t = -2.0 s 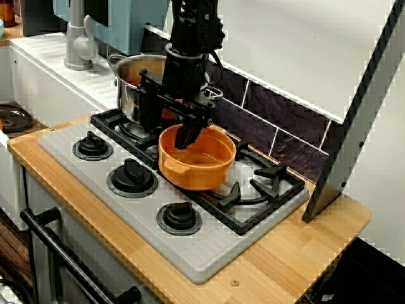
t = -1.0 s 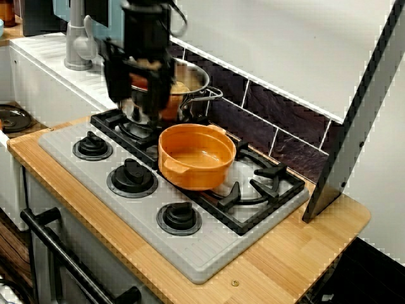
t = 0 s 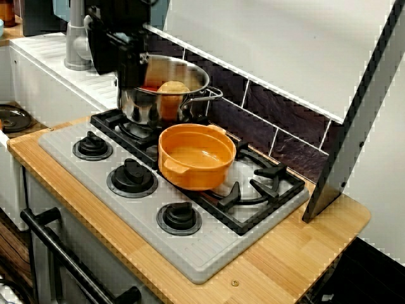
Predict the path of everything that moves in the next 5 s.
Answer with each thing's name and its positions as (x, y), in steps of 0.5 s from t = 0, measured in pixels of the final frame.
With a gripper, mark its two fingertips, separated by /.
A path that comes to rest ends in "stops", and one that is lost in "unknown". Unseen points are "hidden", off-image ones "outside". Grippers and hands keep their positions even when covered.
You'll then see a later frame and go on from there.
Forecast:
orange pot: (197, 157) (197, 157) (197, 157) (197, 157) (197, 157) (196, 157) (195, 157) (198, 154) (217, 140) (237, 144) (248, 153)
black robot gripper: (104, 73)/(128, 87) (112, 89)/(144, 103) (130, 114)/(169, 128) (144, 125)/(185, 140) (143, 130)/(183, 144) (144, 135)/(177, 147) (149, 143)/(170, 150) (156, 146)/(168, 149) (174, 132)/(187, 134) (193, 135)/(207, 137) (205, 144)/(218, 148)

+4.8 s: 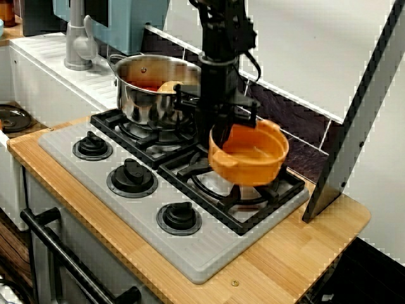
black robot gripper: (205, 144)/(218, 147) (205, 145)/(218, 149) (203, 149)/(216, 153) (210, 146)/(223, 149) (211, 143)/(225, 146) (199, 141)/(229, 149) (195, 132)/(233, 140) (192, 118)/(231, 123) (176, 95)/(213, 100) (166, 77)/(200, 84) (156, 68)/(187, 78)

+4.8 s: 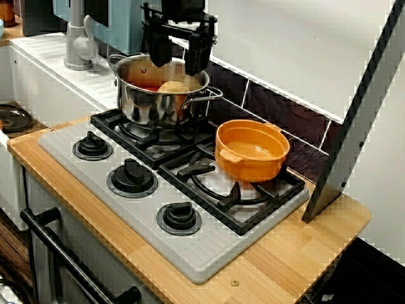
black robot gripper: (160, 66)/(192, 75) (150, 72)/(180, 82) (140, 77)/(168, 90) (139, 82)/(166, 94) (143, 85)/(171, 96) (141, 88)/(169, 99) (137, 91)/(166, 102) (134, 92)/(163, 104) (133, 97)/(162, 110) stops

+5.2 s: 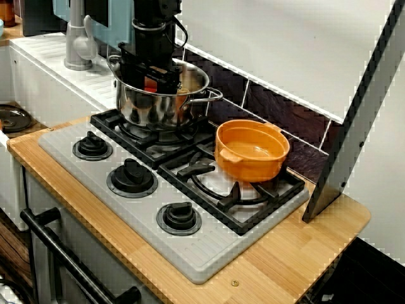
steel pot: (163, 93) (165, 93) (167, 93) (169, 92) (171, 92) (172, 92) (169, 92) (165, 92) stops
tan toy chicken drumstick: (171, 96) (174, 98) (176, 99) (179, 99) (181, 97) (183, 96) (181, 97) stops
red toy food: (149, 92) (154, 92) (158, 92) (160, 92) (161, 91) (161, 91) (159, 92) (157, 92) (158, 91) stops
black robot gripper: (133, 95)/(163, 107) (138, 98)/(168, 110) (143, 101)/(174, 113) (147, 103)/(173, 113) (150, 105)/(169, 112) (151, 105)/(166, 111) (144, 103)/(173, 113) (141, 102)/(171, 113) (143, 102)/(173, 113) stops

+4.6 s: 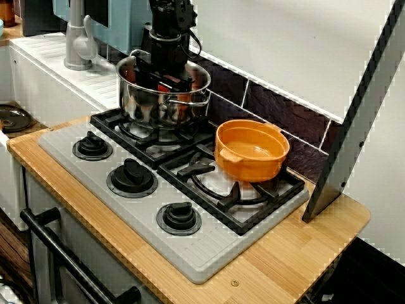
tan toy chicken drumstick: (177, 98) (178, 97) (180, 97) (182, 96) (180, 94) (177, 92) (177, 81) (176, 70) (174, 60) (176, 85) hidden
black robot gripper: (146, 101)/(175, 113) (146, 102)/(174, 114) (145, 103)/(172, 115) (145, 104)/(170, 115) (149, 105)/(164, 111) (150, 106)/(161, 110) (148, 95)/(159, 99) (147, 86)/(160, 89) (144, 80)/(157, 82) (143, 73)/(155, 76) (143, 70)/(154, 72)

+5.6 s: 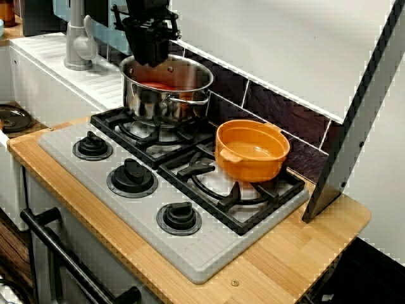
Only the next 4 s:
black robot gripper: (142, 65)/(153, 67) (134, 62)/(160, 69) (138, 57)/(163, 68) (144, 56)/(163, 69) (152, 60)/(165, 75) (160, 66)/(171, 81) (164, 70)/(175, 85) (167, 74)/(177, 89) (166, 77)/(175, 92)

